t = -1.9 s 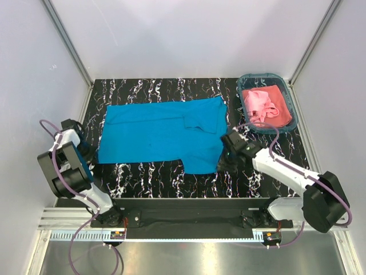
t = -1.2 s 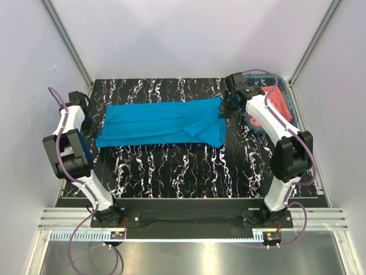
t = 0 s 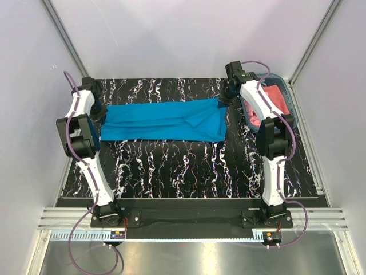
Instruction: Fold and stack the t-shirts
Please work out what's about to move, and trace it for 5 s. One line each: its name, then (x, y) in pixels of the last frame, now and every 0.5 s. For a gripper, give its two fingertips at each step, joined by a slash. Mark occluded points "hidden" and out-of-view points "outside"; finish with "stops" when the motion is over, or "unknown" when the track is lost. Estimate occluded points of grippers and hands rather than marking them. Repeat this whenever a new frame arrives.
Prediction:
robot's left gripper: (102, 124)/(102, 124) (102, 122)/(102, 122) (103, 122)/(103, 122) (103, 120)/(103, 120) (97, 123)/(108, 115) (104, 119)/(116, 110) (122, 132)/(135, 126) (121, 129)/(133, 123) (121, 130)/(133, 123) (121, 130)/(133, 124) (116, 128)/(131, 122)
robot's right gripper: (219, 107)/(219, 107) (217, 103)/(217, 103) (216, 102)/(216, 102) (213, 100)/(213, 100) (209, 95)/(210, 96) (206, 99)/(211, 104) (194, 110)/(200, 115) (194, 116)/(199, 120) (192, 112)/(195, 115) (185, 96)/(185, 97) (187, 92)/(193, 98)

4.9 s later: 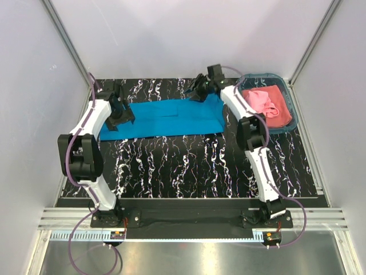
blue t-shirt: (164, 117) (164, 117) (164, 117) (168, 123) (169, 128) (169, 128) (167, 127) (155, 127) (151, 130) (152, 132) (159, 136)
robot's left gripper: (118, 130)/(132, 123) (112, 125)/(121, 122) (111, 138)/(121, 135) (131, 161)/(142, 157) (157, 131)/(173, 127) (172, 106)/(186, 111) (180, 110)/(193, 114) (157, 108)/(170, 106) (135, 89)/(154, 85) (96, 148)/(115, 136) (102, 158)/(120, 147)
robot's right gripper: (184, 93)/(190, 99) (197, 118)/(207, 121) (202, 122)/(212, 125) (206, 108)/(217, 109) (208, 94)/(223, 96) (223, 109)/(240, 113) (225, 116)/(242, 121) (219, 122)/(234, 127) (168, 141)/(178, 140) (137, 168)/(144, 165) (162, 173)/(167, 172)

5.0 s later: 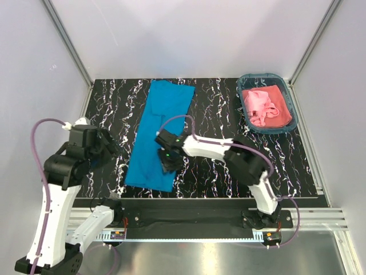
blue t-shirt: (159, 136) (177, 144) (178, 144) (178, 146) (178, 146) (178, 144) (177, 138) (176, 131) stops
robot's left gripper: (104, 159)/(122, 148) (136, 180)/(152, 174) (171, 184)/(181, 180) (169, 198)/(179, 193) (162, 176)/(175, 171) (170, 143)/(187, 140) (165, 129)/(181, 127) (166, 140)/(182, 137) (175, 174)/(182, 171) (161, 182)/(175, 178) (159, 193)/(172, 187)
robot's right gripper: (165, 174)/(171, 172) (195, 181)/(207, 179) (191, 189)/(191, 189) (192, 201)/(192, 201) (193, 183)/(199, 184) (201, 177)/(212, 177) (202, 175)/(212, 175) (200, 161)/(200, 161) (201, 174)/(201, 174) (205, 172)/(209, 173) (210, 171)/(217, 173)

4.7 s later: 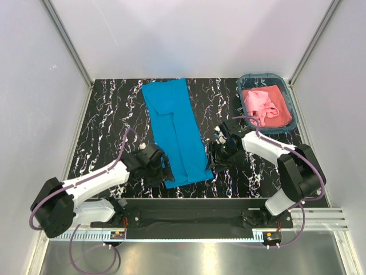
blue t-shirt: (177, 133) (177, 133) (177, 133) (177, 133) (177, 133) (177, 133) (178, 137) (178, 138) (176, 129) (176, 126) (176, 125)
robot's left gripper: (160, 185)/(174, 180) (163, 191)/(174, 184) (159, 190)/(169, 183) (165, 188)/(169, 184) (168, 186)/(169, 185) (168, 186)/(168, 185) (163, 188)/(163, 187) (159, 196)/(159, 196) (154, 155)/(154, 154) (155, 137)/(155, 137) (156, 137)/(156, 137)
robot's right gripper: (207, 170)/(215, 171) (212, 171)/(219, 172) (212, 170)/(218, 171) (212, 171)/(219, 172) (210, 172)/(217, 174) (209, 173)/(214, 175) (212, 178)/(212, 178) (210, 184)/(210, 184) (200, 144)/(200, 144) (197, 135)/(197, 135) (198, 131)/(198, 131)

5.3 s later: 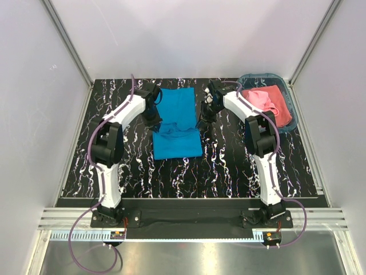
robot's left gripper: (157, 131)/(158, 131) (143, 119)/(154, 114) (160, 140)/(165, 138) (152, 135)/(160, 131) (150, 159)/(162, 152) (155, 165)/(164, 156) (158, 161)/(163, 155) (161, 158)/(161, 158) (161, 158)/(161, 158) (161, 158)/(161, 158) (159, 162)/(159, 162)
robot's right gripper: (197, 128)/(197, 128) (200, 113)/(206, 116) (194, 127)/(194, 127) (195, 120)/(197, 122) (204, 136)/(214, 139) (203, 146)/(212, 151) (204, 148)/(213, 153) (203, 150)/(212, 155) (201, 150)/(207, 154) (203, 152)/(204, 152) (204, 156)/(204, 156)

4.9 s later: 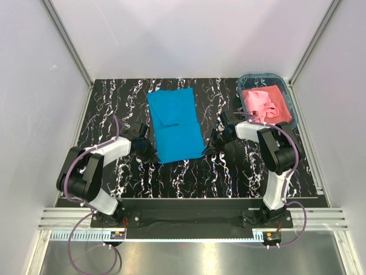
blue t-shirt: (176, 125) (182, 152) (185, 162) (185, 159) (184, 152) (184, 147) (184, 146) (184, 145) stops
robot's left gripper: (159, 160)/(159, 160) (162, 189)/(162, 189) (161, 201)/(161, 201) (161, 180)/(161, 180) (160, 152)/(160, 152) (163, 132)/(163, 132) (163, 118)/(168, 117) (156, 114)/(164, 111) (172, 126)/(174, 124) (167, 118)/(171, 116) (151, 114)/(167, 111)
robot's right gripper: (204, 154)/(204, 154) (208, 184)/(208, 184) (210, 197)/(210, 197) (206, 182)/(206, 182) (206, 154)/(206, 154) (207, 135)/(207, 135) (208, 125)/(210, 127) (211, 116)/(219, 119) (206, 127)/(206, 127) (212, 116)/(212, 116) (212, 120)/(218, 122)

